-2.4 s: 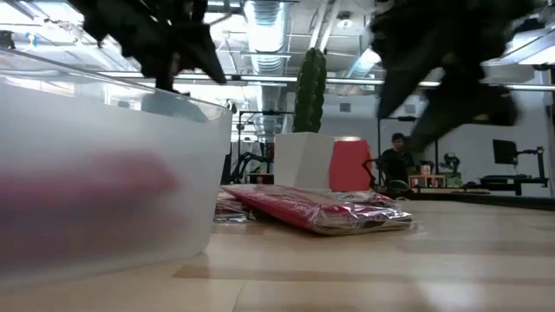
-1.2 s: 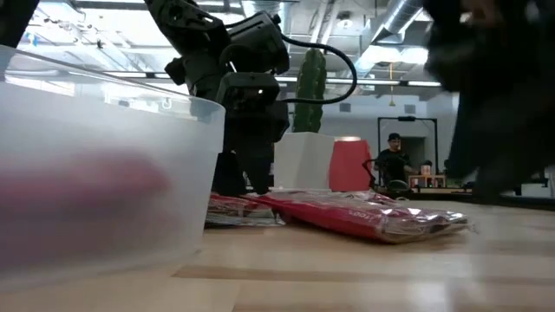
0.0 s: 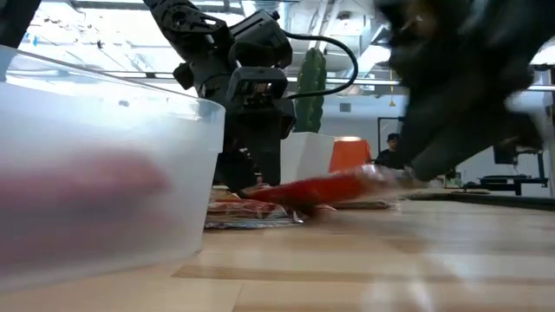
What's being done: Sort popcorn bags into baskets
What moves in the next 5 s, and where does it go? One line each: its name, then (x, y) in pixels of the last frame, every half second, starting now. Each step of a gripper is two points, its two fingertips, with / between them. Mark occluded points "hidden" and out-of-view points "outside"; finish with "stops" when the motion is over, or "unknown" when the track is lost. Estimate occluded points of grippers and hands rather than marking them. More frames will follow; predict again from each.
red wrapped popcorn bag: (330, 188) (356, 212) (354, 212) (340, 211) (317, 210) (279, 191) (251, 155) (221, 102) (173, 42) hidden hidden
red wrapped popcorn bag: (227, 212) (227, 212) (227, 212) (227, 212) (224, 212) (211, 214) stops
robot's left gripper: (258, 205)/(275, 181) (259, 204)/(277, 180) (261, 199)/(275, 171) (261, 198)/(274, 170) (254, 198)/(266, 168) (223, 170)/(239, 124) (207, 49)/outside (174, 13)/outside outside outside (135, 1)/outside
robot's right gripper: (402, 170)/(424, 189) (453, 170)/(527, 214) (362, 204)/(430, 251) (345, 204)/(394, 240) (369, 223)/(371, 224) (345, 186)/(346, 186) (299, 126)/(299, 126) (235, 34)/(236, 34) outside outside outside

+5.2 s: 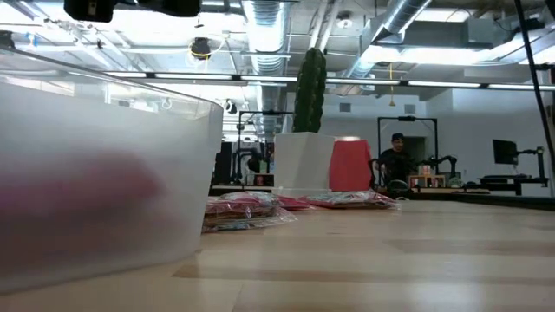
red wrapped popcorn bag: hidden hidden (108, 76) (108, 76) (104, 80) (100, 84) (97, 82) (95, 81) (95, 81) (95, 81) (85, 92)
translucent plastic bin: (101, 168) (101, 168) (66, 171) stops
robot's left gripper: (135, 4)/outside (135, 17)/outside (135, 24)/outside (137, 27)/outside (138, 31)/(152, 2) (139, 32)/(152, 3) (138, 33)/(152, 5) (137, 30)/(149, 3) outside (186, 39)/(186, 39) (90, 110)/(90, 110)
robot's right gripper: outside outside outside/(152, 19) (222, 69)/(224, 72) (144, 84)/(148, 89) (174, 79)/(175, 81) (150, 70)/(152, 72) (175, 39)/(176, 41) outside outside outside

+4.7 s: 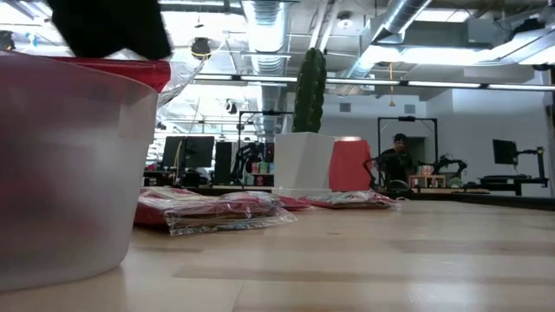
red wrapped popcorn bag: (95, 81) (78, 99) (61, 117) (48, 132) stops
red wrapped popcorn bag: (211, 213) (211, 213) (211, 213) (211, 213) (211, 213) (211, 213) (211, 213) (199, 208) (186, 204) (171, 186) (145, 105)
robot's left gripper: (172, 53)/(172, 53) (22, 88)/(22, 88) outside (127, 31)/outside (111, 124)/(117, 90) (120, 158)/(127, 130) (141, 183)/(148, 153) (142, 191)/(149, 155) (137, 187)/(144, 150) (153, 135)/(162, 90) outside
robot's right gripper: outside outside (243, 28)/(285, 66) (227, 116)/(294, 159) (209, 142)/(255, 192) (176, 186)/(213, 242) (195, 199)/(234, 249) (202, 204)/(239, 242) (210, 215)/(217, 222) (204, 182)/(204, 182) (198, 81)/(199, 82)

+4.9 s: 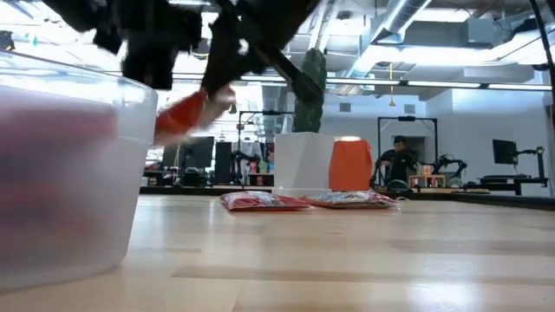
red wrapped popcorn bag: (163, 124) (74, 30) (36, 62) (29, 66) hidden hidden hidden hidden hidden hidden hidden
robot's left gripper: (180, 26)/outside outside outside outside outside (133, 28)/outside (200, 97)/(210, 71) (214, 117)/(224, 92) (246, 71)/(250, 44) outside (249, 18)/outside
robot's right gripper: (202, 101)/(202, 102) (139, 16)/(139, 16) (47, 49)/(48, 49) (56, 52)/(62, 59) (63, 53)/(94, 93) (201, 78)/(226, 100) (325, 45)/(356, 57) (355, 100)/(386, 103) (367, 156)/(390, 163) (366, 179)/(387, 189) (347, 169)/(366, 179)

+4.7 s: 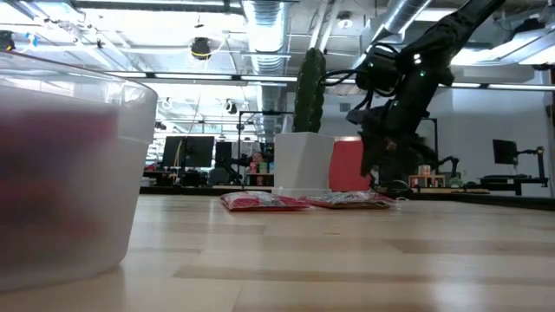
red wrapped popcorn bag: (349, 200) (349, 200) (349, 200) (349, 200) (349, 200) (349, 200) (348, 200) (341, 192) (323, 128) (284, 68) (232, 33)
robot's left gripper: outside (257, 28)/(265, 4) (267, 29)/(273, 3) (271, 6)/outside outside outside outside (261, 6)/outside (255, 14)/outside outside outside
robot's right gripper: (360, 177)/(380, 186) (353, 172)/(371, 182) (354, 173)/(372, 182) (363, 182)/(381, 190) (357, 184)/(375, 193) (361, 189)/(379, 200) (353, 203)/(372, 213) (360, 199)/(361, 200) (331, 110)/(332, 111) (326, 40)/(326, 40) (267, 1)/(267, 2)

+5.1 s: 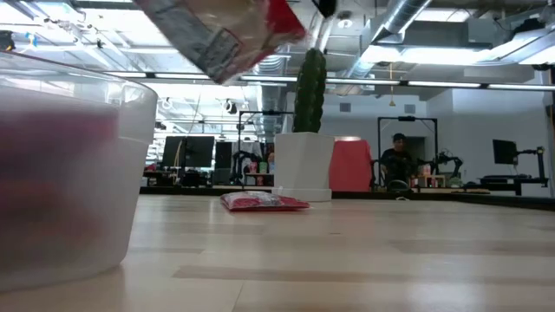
red wrapped popcorn bag: (221, 26) (159, 35) (96, 45) (66, 50) (56, 60) (45, 66) hidden hidden hidden hidden hidden
robot's right gripper: outside outside (57, 5)/(57, 4) (35, 12)/(39, 10) (30, 43)/(52, 33) outside outside outside outside outside outside

